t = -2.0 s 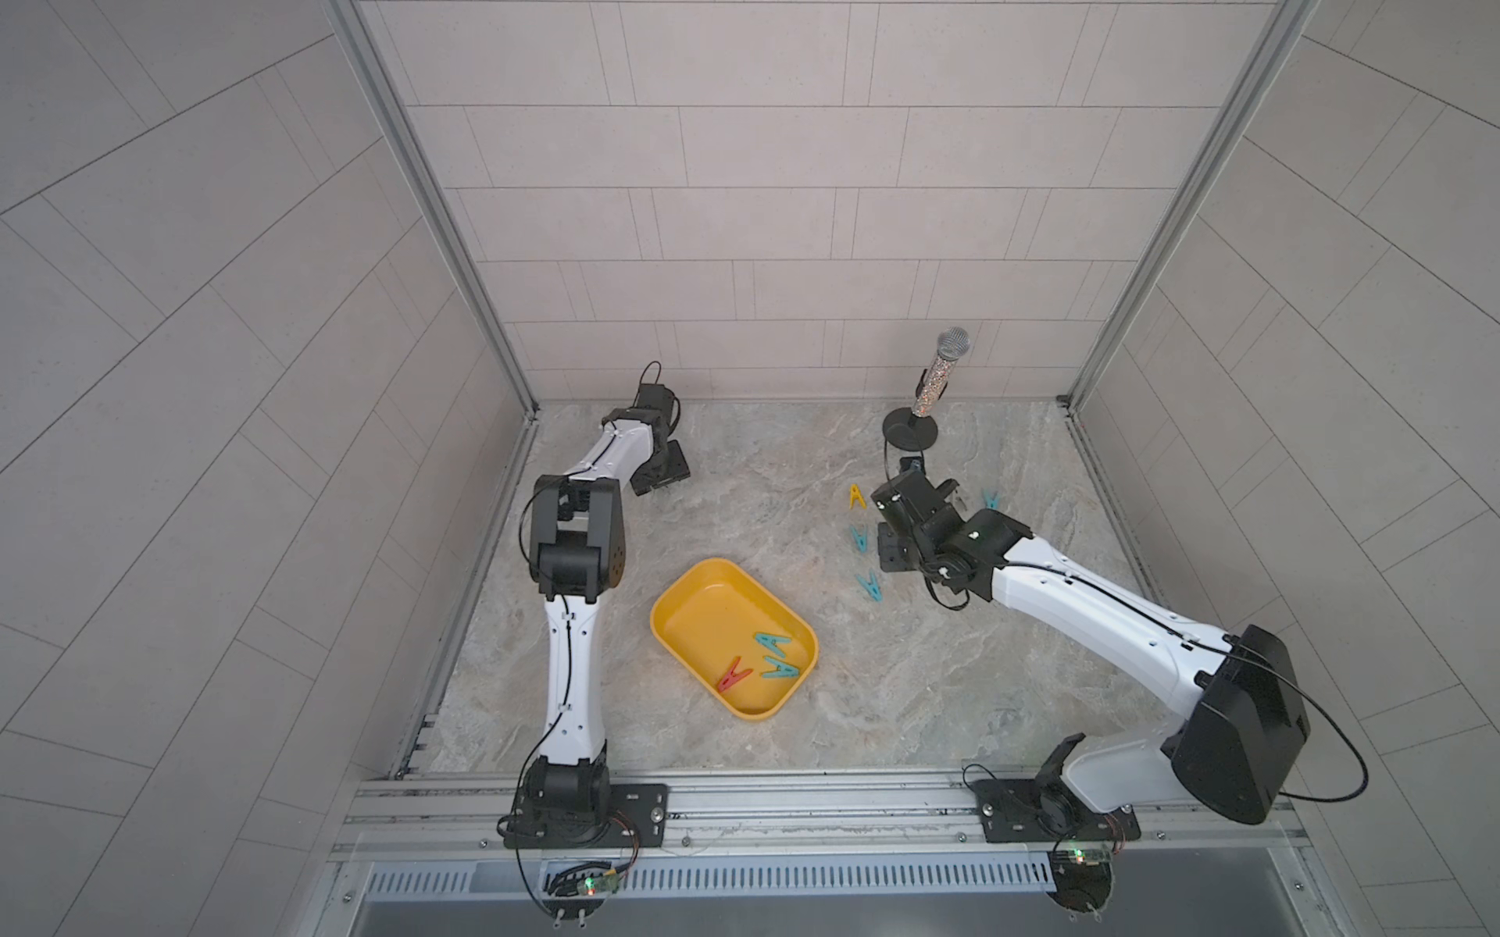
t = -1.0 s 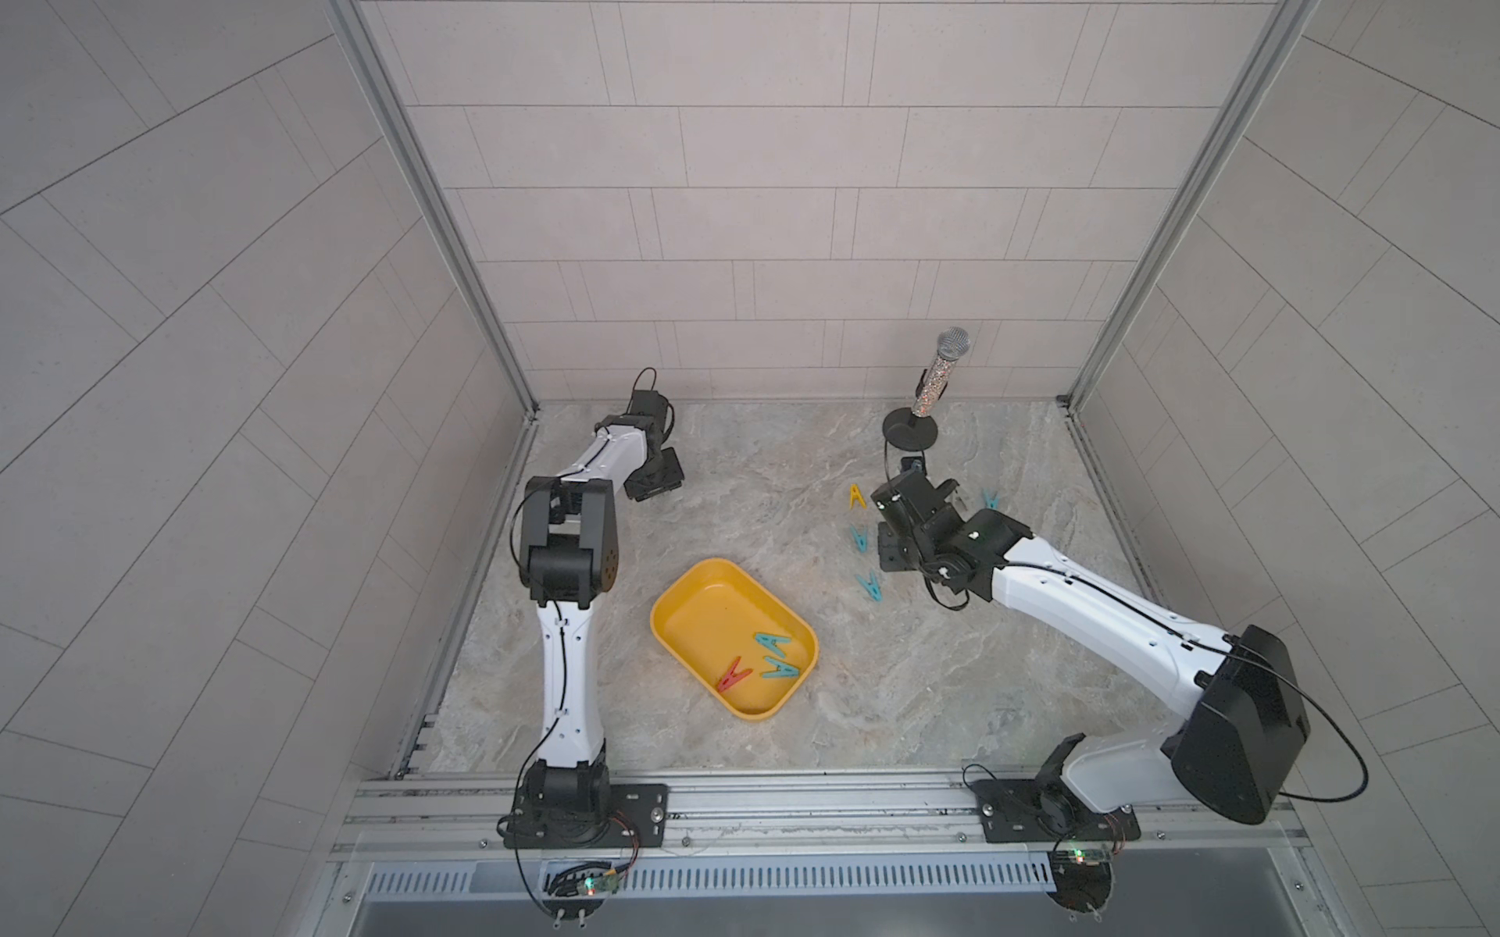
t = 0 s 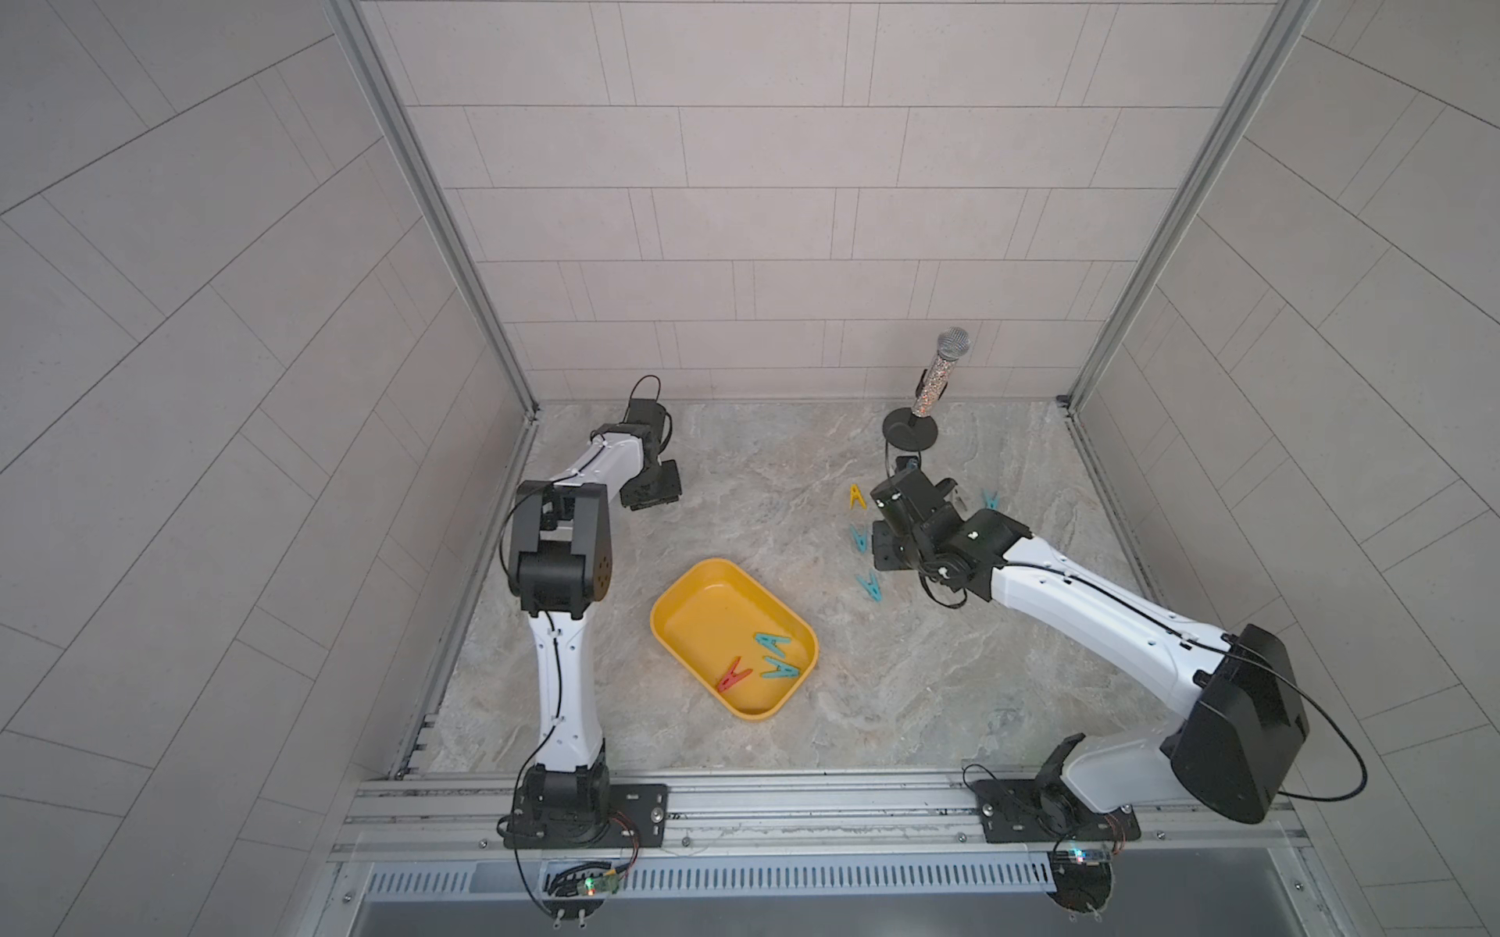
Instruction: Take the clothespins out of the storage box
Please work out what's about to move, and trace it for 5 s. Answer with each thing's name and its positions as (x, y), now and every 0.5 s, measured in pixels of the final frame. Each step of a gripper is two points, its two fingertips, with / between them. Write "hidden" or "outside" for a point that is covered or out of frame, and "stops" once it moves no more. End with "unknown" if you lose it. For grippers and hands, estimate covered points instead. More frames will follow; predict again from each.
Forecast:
grey clothespin: (895, 569) (892, 569) (884, 567) (874, 567) (806, 555) (752, 546) (736, 525) (725, 523) (734, 531) (794, 545) (898, 587)
left gripper: (673, 499)/(680, 490) (675, 494)/(682, 485) (673, 497)/(679, 487) (673, 504)/(677, 492) (687, 527)/(694, 515) (715, 555)/(722, 546) (717, 553)/(724, 543) (720, 550)/(727, 541) (724, 550)/(731, 540) (720, 549)/(726, 535) (677, 550)/(682, 530)
right gripper: (886, 567)/(898, 567) (883, 567)/(895, 567) (876, 564)/(887, 565) (867, 562)/(879, 565) (804, 546)/(811, 558) (752, 539)/(757, 548) (736, 515)/(741, 527) (725, 513)/(732, 525) (734, 521)/(740, 533) (793, 537)/(799, 547) (892, 585)/(903, 587)

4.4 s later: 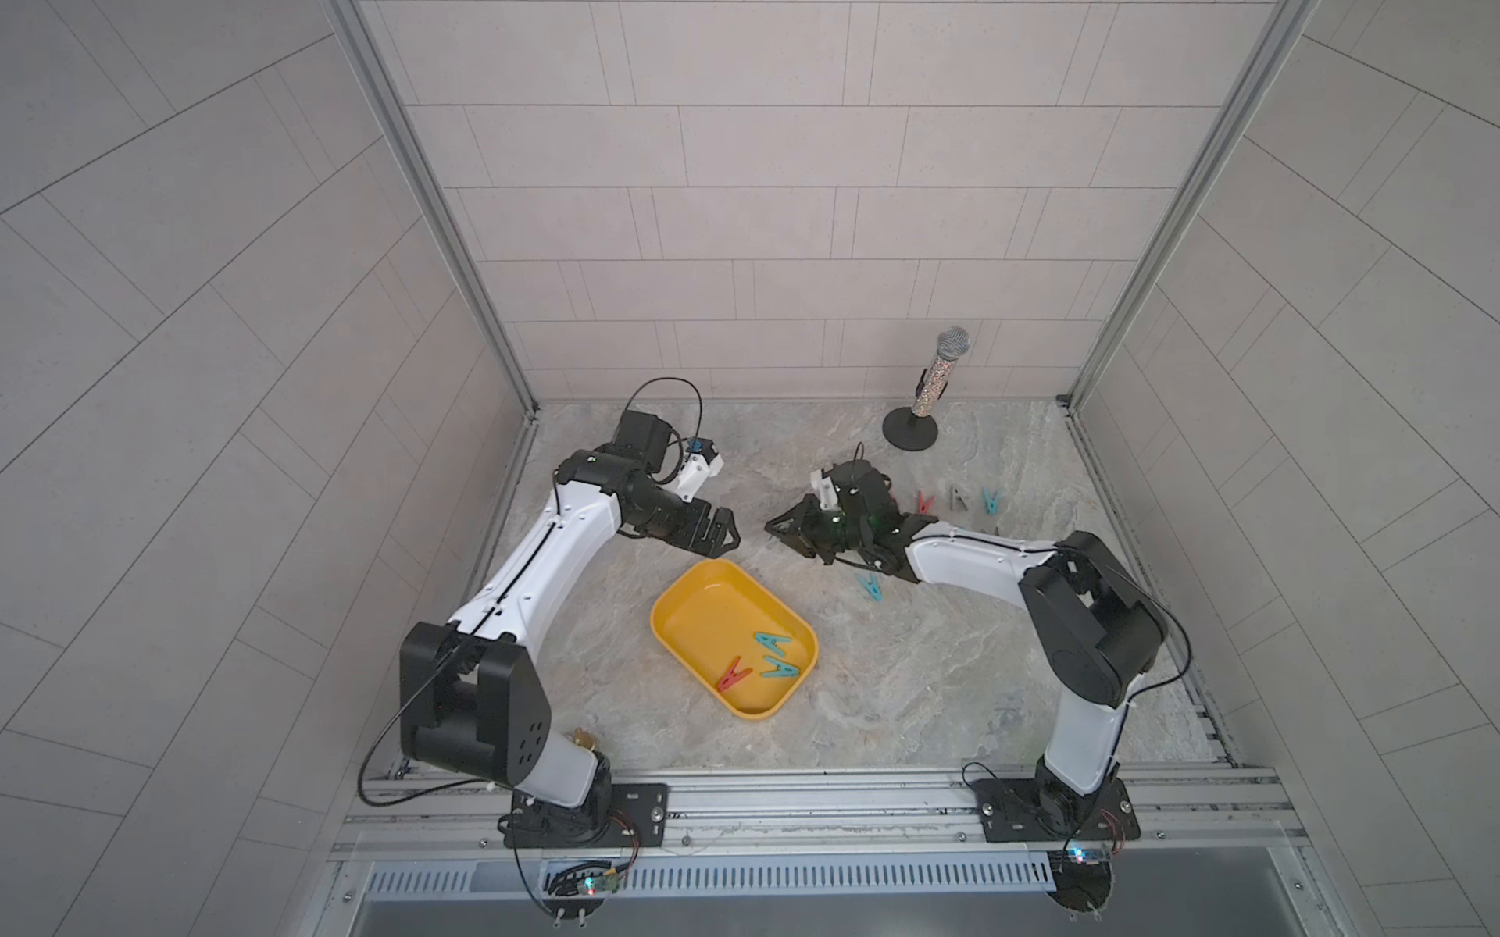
grey clothespin: (766, 534) (870, 576) (910, 590) stops
left gripper: (731, 548)/(738, 536) (688, 550)/(693, 532) (667, 549)/(672, 529) (666, 548)/(670, 529) (666, 548)/(670, 529) (667, 549)/(671, 530) (668, 550)/(672, 531) (668, 550)/(673, 532) (668, 550)/(673, 532) (668, 550)/(673, 532) (648, 546)/(650, 528)
right gripper: (766, 525)/(771, 536) (865, 573)/(875, 576) (903, 590)/(915, 589) (892, 585)/(907, 582) (891, 590)/(914, 583) (885, 578)/(907, 573) (878, 566)/(900, 563) (901, 575)/(920, 575) (907, 584)/(926, 582) (899, 586)/(918, 583) (854, 604)/(873, 606)

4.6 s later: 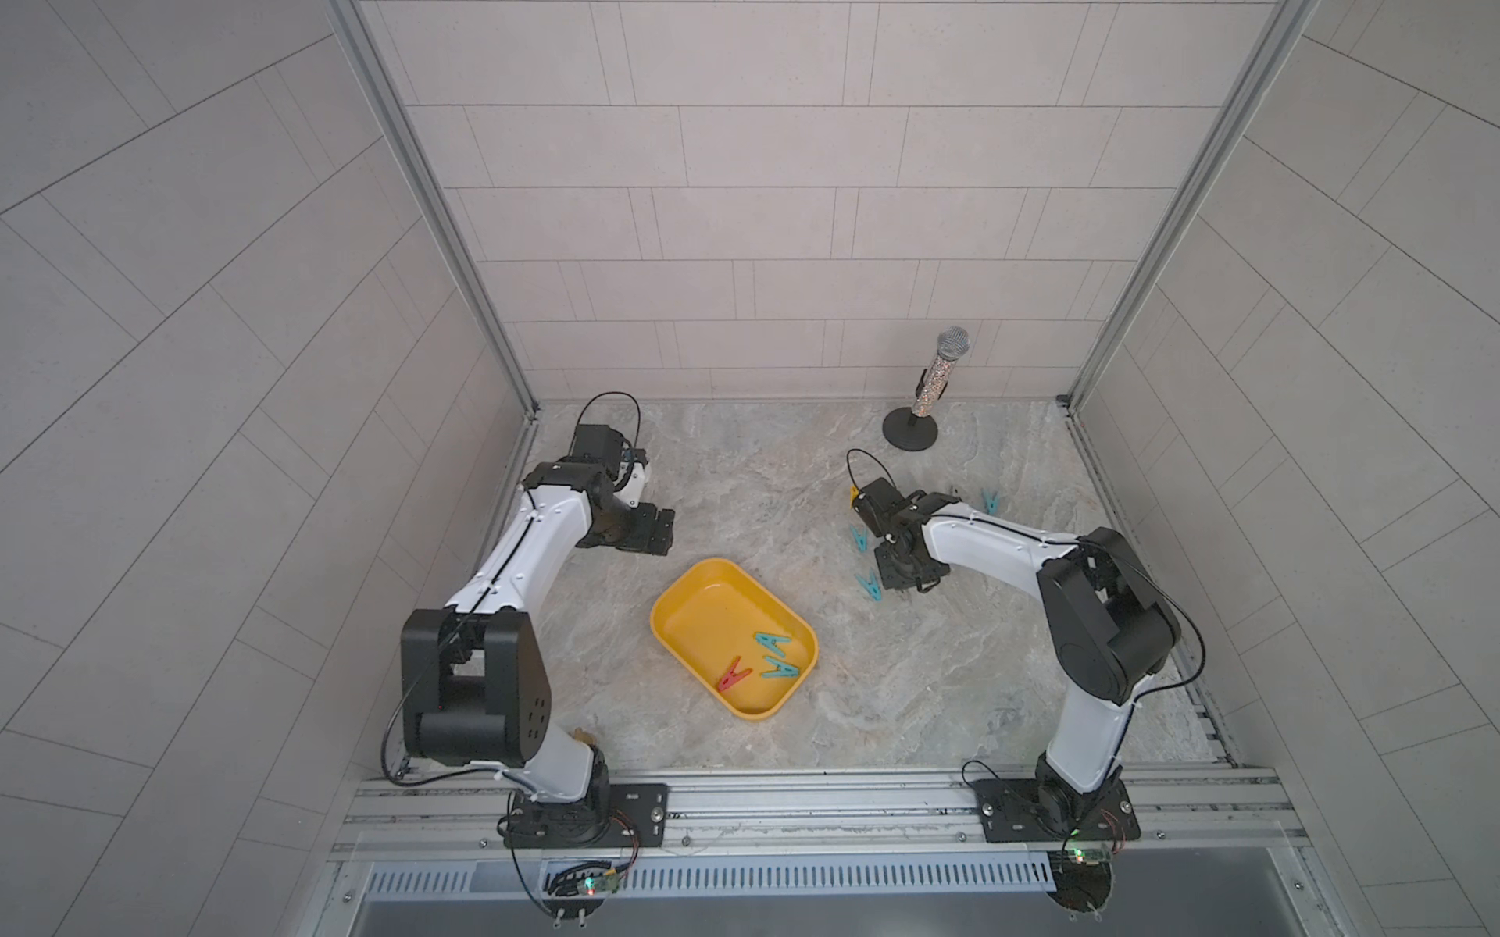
teal clothespin: (771, 642) (771, 642) (771, 642) hidden hidden hidden hidden hidden hidden hidden (934, 583)
left gripper: (668, 550)/(673, 532) (643, 545)/(645, 527) (618, 540)/(617, 521) stops
right gripper: (898, 586)/(916, 583) (843, 608)/(863, 612) (788, 631)/(809, 641) (758, 646)/(779, 656) (754, 647)/(773, 655) (757, 647)/(771, 654) (757, 644)/(769, 651) (746, 633)/(758, 640) (816, 574)/(828, 579) (898, 574)/(909, 570) (920, 584)/(932, 579)

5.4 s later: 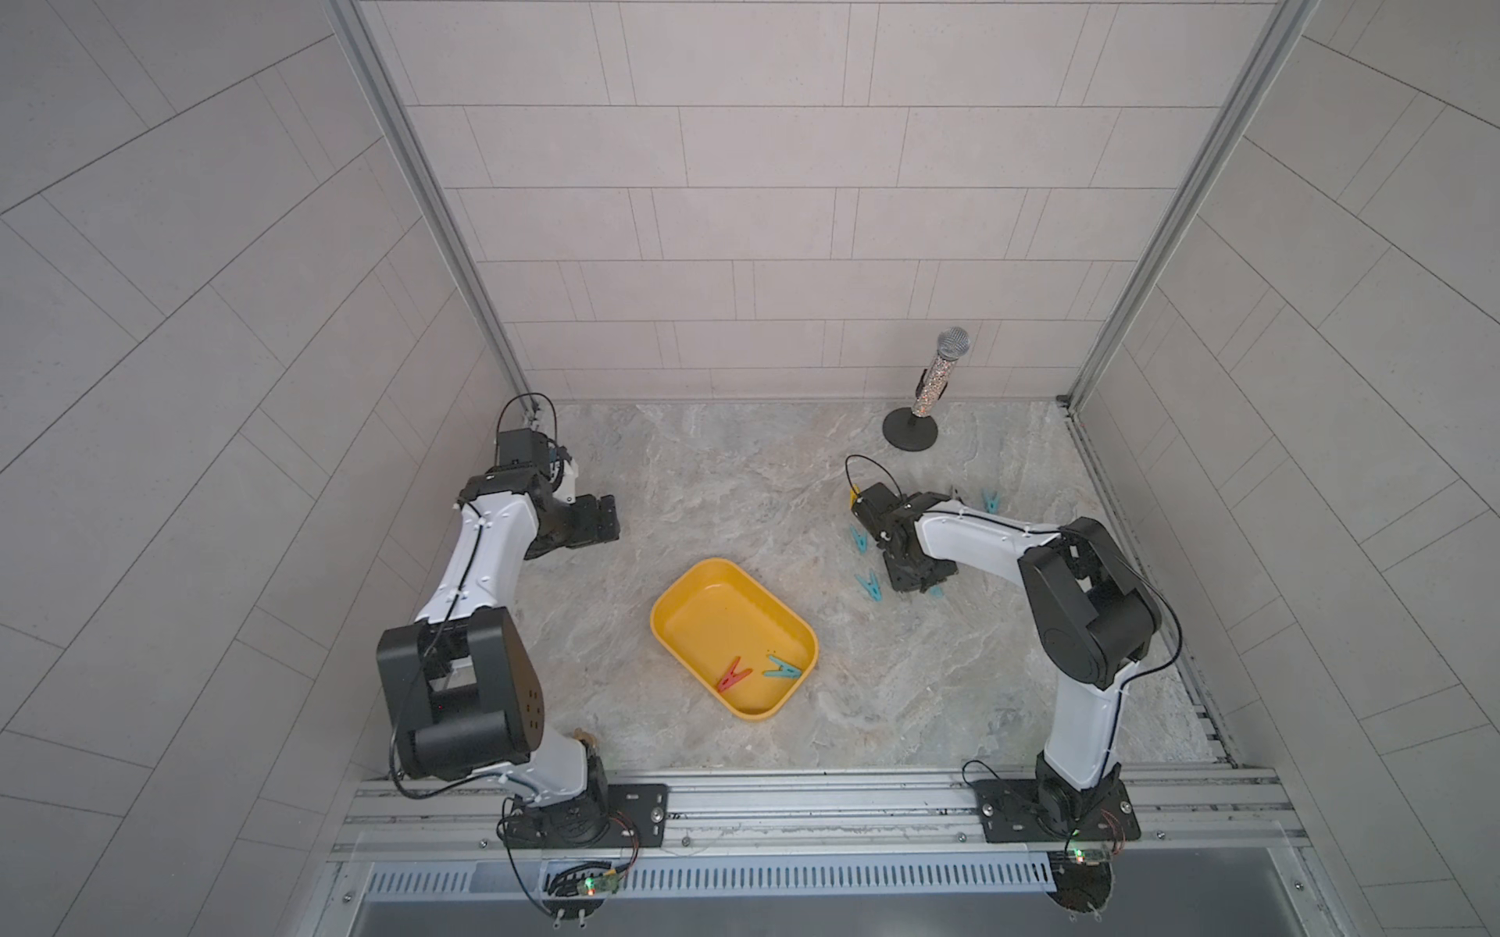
right gripper: (914, 586)/(928, 581) (912, 588)/(930, 581) (912, 588)/(932, 581) (918, 586)/(939, 580) (933, 580)/(954, 577) (929, 581)/(950, 579) (910, 571)/(930, 571) (892, 561)/(911, 562) (846, 573)/(865, 577) (739, 641)/(760, 651) (721, 660)/(742, 664)

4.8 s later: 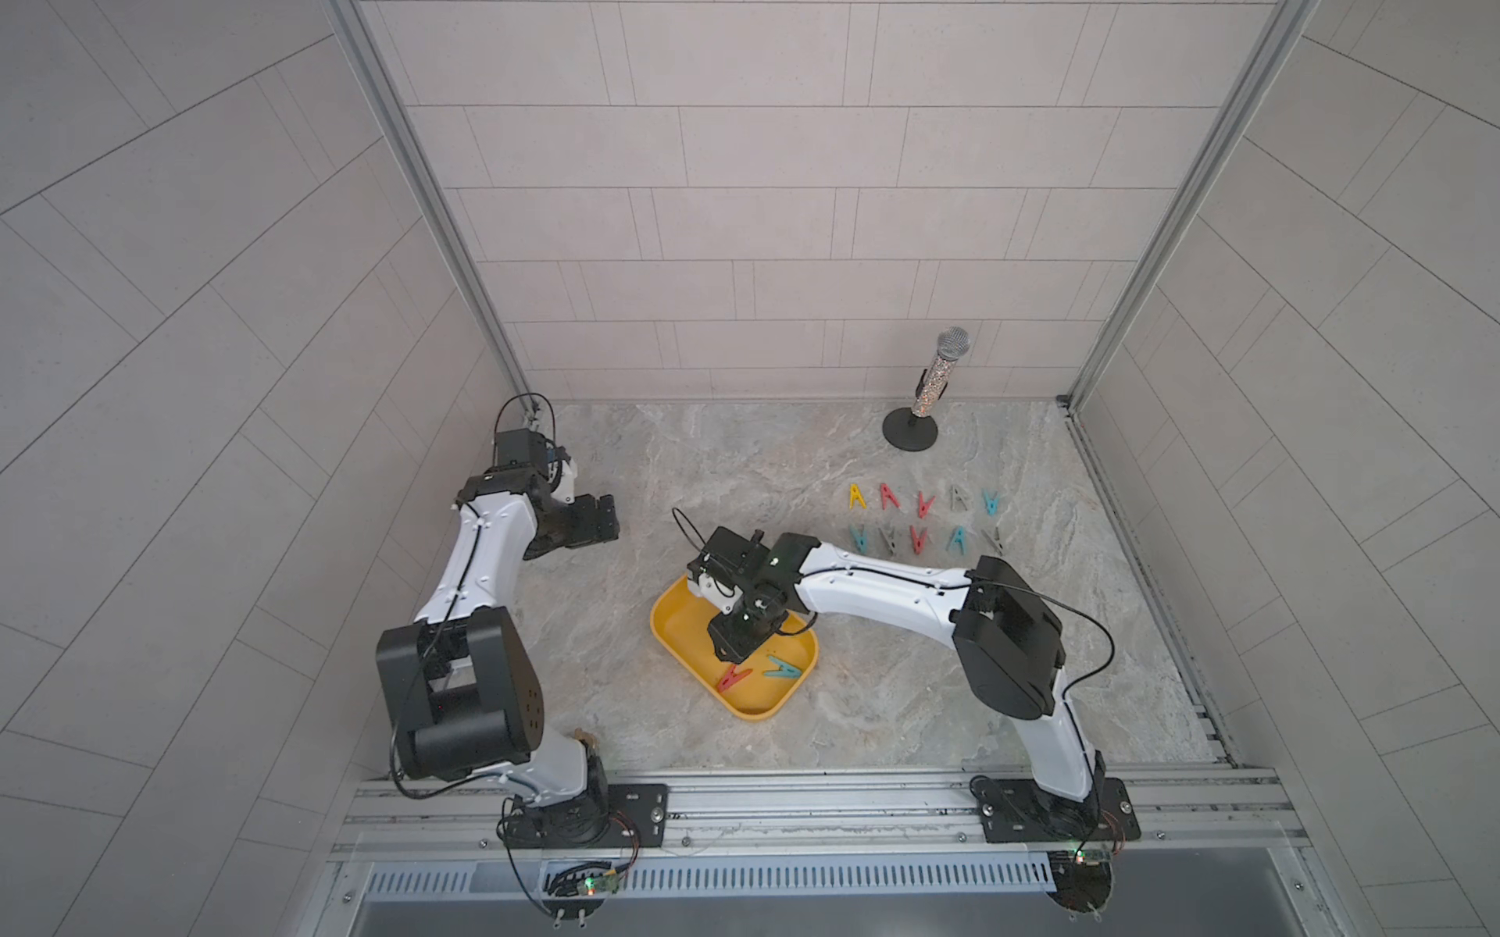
red clothespin: (734, 675) (734, 675) (732, 673) (731, 665) (733, 659) (734, 658) (736, 657) (736, 645) (785, 608) (880, 582) (957, 582)
right gripper: (720, 654)/(741, 661) (723, 669)/(745, 668) (724, 666)/(742, 665) (723, 657)/(739, 657) (722, 652)/(738, 651) (722, 651)/(738, 649) (725, 651)/(738, 646) (724, 641)/(736, 634) (775, 604)/(786, 599) (871, 575)/(883, 572) (952, 570)/(963, 570)

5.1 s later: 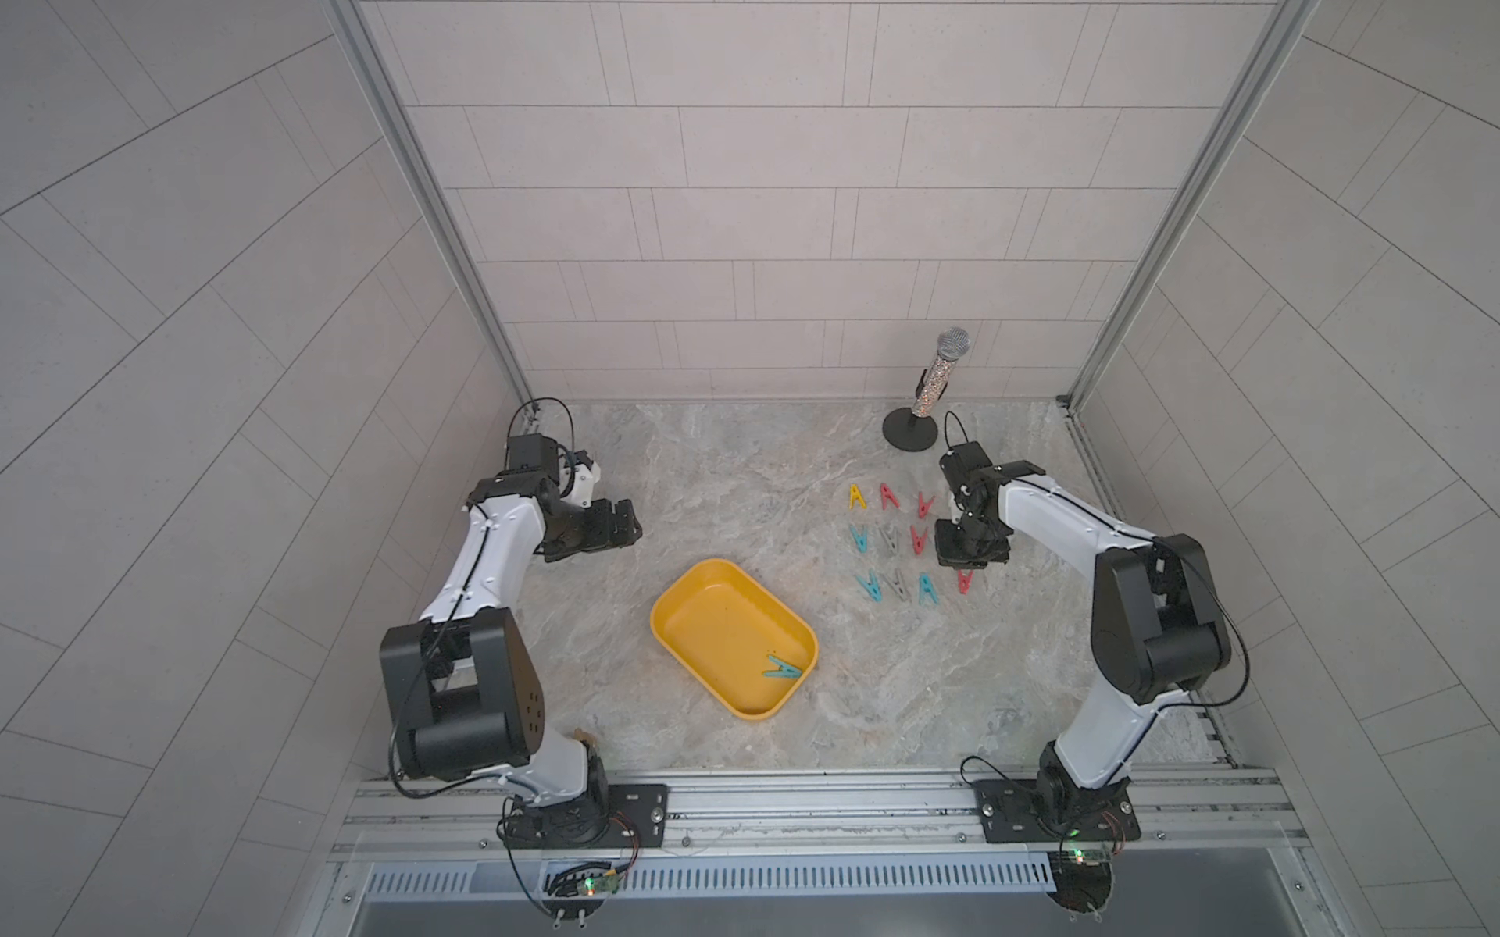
right gripper: (959, 567)/(970, 567) (957, 571)/(969, 571) (953, 575)/(970, 575) (946, 558)/(967, 558) (849, 592)/(868, 598) (806, 622)/(824, 629) (781, 647)/(800, 654) (757, 672)/(776, 679) (751, 664)/(770, 672) (756, 671)/(775, 679) (757, 684)/(775, 692)

